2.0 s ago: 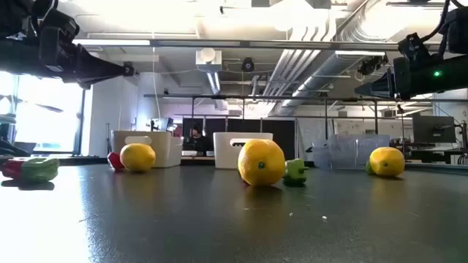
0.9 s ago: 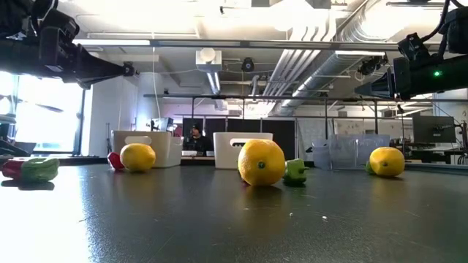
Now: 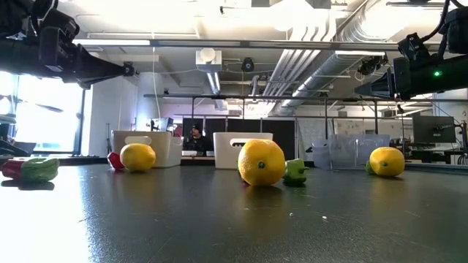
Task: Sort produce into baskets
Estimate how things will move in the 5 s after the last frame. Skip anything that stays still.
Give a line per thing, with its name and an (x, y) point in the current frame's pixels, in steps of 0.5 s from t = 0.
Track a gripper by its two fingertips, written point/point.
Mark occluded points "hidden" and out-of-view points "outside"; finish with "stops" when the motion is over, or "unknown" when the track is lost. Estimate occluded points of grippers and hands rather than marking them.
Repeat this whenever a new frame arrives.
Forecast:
left gripper: (127, 70)/(127, 72) (127, 60)/(127, 62) (127, 57)/(127, 59) (127, 54)/(127, 56) (126, 50)/(126, 53) (133, 43)/(133, 45) (154, 56)/(154, 58) (177, 74)/(177, 76) (195, 89)/(195, 91) (195, 90)/(195, 92) (205, 95)/(205, 97)

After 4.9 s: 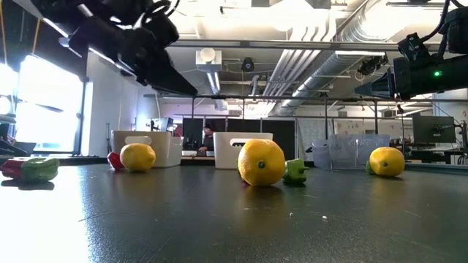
small red pepper: hidden hidden hidden hidden hidden hidden hidden hidden (269, 140) (249, 114) (197, 104)
left gripper: (197, 92)/(197, 94) (238, 108)/(237, 110) (251, 155)/(247, 156) (263, 164)/(250, 165) (269, 174)/(249, 173) (271, 173)/(254, 172) (269, 173)/(259, 172) (268, 171)/(260, 170) (268, 149)/(260, 149) (249, 112)/(241, 113) (197, 102)/(191, 103)

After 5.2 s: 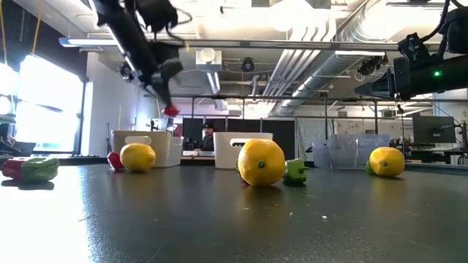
left gripper: (172, 107)/(165, 109) (156, 140)/(150, 140) (158, 150)/(147, 150) (161, 142)/(147, 142) (183, 114)/(174, 114) (215, 95)/(210, 96) (208, 87)/(206, 89) (163, 97)/(166, 96) (129, 119)/(141, 120) (127, 139)/(146, 134) (126, 160)/(143, 152)

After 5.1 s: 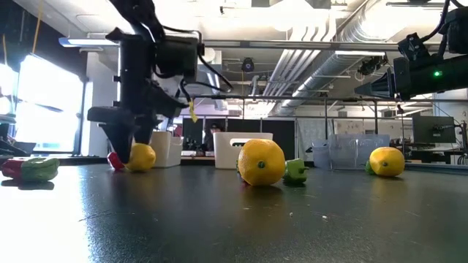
yellow lemon: (138, 158) (153, 157) (191, 132) (234, 101) (252, 85) (254, 78) (255, 73) stops
left gripper: (125, 164)/(143, 156) (140, 162)/(155, 154) (182, 137)/(188, 136) (231, 105)/(226, 115) (253, 87)/(244, 102) (257, 80)/(248, 94) (260, 74)/(251, 89) stops
right gripper: (355, 90)/(355, 92) (355, 90)/(355, 92) (355, 90)/(355, 92) (355, 90)/(355, 92) (353, 86)/(353, 88) (350, 79)/(351, 81) (345, 72)/(346, 75) (331, 65)/(331, 71) (317, 58)/(317, 67) (291, 58)/(291, 68) (270, 54)/(272, 66)

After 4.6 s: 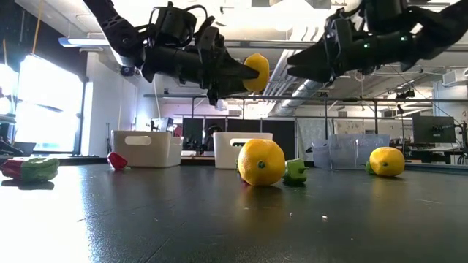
yellow lemon: (255, 73) (255, 72) (256, 72) (264, 69) (298, 84) (336, 129) (336, 150) (332, 156) stops
left gripper: (260, 74)/(251, 89) (260, 74)/(251, 89) (260, 73)/(251, 89) (261, 75)/(254, 91) (260, 81)/(256, 94) (259, 85)/(255, 96) (259, 85)/(255, 96) (259, 85)/(255, 96) (259, 84)/(256, 95) (258, 86)/(256, 95) (251, 98)/(249, 104)
right gripper: (287, 61)/(287, 72) (265, 53)/(268, 65) (250, 58)/(255, 70) (252, 58)/(258, 69) (286, 78)/(296, 83) (324, 128)/(341, 126) (325, 148)/(344, 147) (320, 140)/(338, 138) (311, 122)/(321, 121) (303, 106)/(305, 107) (300, 101)/(301, 102)

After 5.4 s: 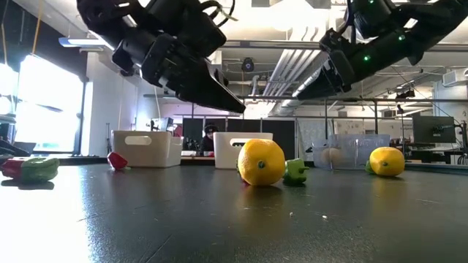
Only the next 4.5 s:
small green pepper: (294, 172) (294, 172) (294, 172) (294, 172) (294, 172) (292, 172) (291, 162) (277, 129) (252, 104) hidden
left gripper: (245, 108)/(243, 112) (241, 91)/(239, 94) (241, 91)/(239, 95) (241, 91)/(239, 94) (241, 91)/(240, 95) (241, 92)/(240, 96) (241, 94)/(240, 97) (235, 91)/(233, 94) (224, 85)/(223, 89) (223, 83)/(222, 88)
right gripper: (297, 97)/(298, 99) (296, 98)/(298, 99) (308, 108)/(312, 110) (303, 130)/(309, 132) (307, 148)/(304, 151) (293, 170)/(289, 168) (279, 170)/(279, 164) (269, 135)/(271, 133) (240, 118)/(249, 120) (233, 143)/(240, 144)

